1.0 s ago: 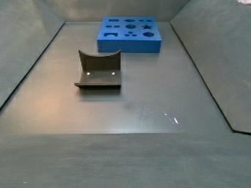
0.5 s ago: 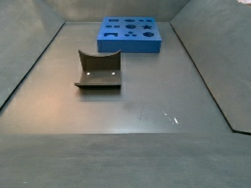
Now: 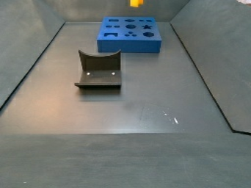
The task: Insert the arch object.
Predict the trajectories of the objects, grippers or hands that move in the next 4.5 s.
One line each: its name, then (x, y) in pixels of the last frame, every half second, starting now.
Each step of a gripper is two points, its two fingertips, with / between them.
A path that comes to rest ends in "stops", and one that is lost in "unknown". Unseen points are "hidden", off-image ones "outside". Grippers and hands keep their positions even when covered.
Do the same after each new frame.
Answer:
yellow arch block: (136, 2) (136, 4) (135, 4) (128, 5) (118, 7) (111, 11) (110, 15) (111, 18) (110, 24) (109, 30)
robot gripper: outside outside outside outside outside (110, 9)/(110, 6) (110, 12)/(110, 9) (110, 15)/(111, 13) (110, 21)/(110, 19) (109, 29)/(109, 26)

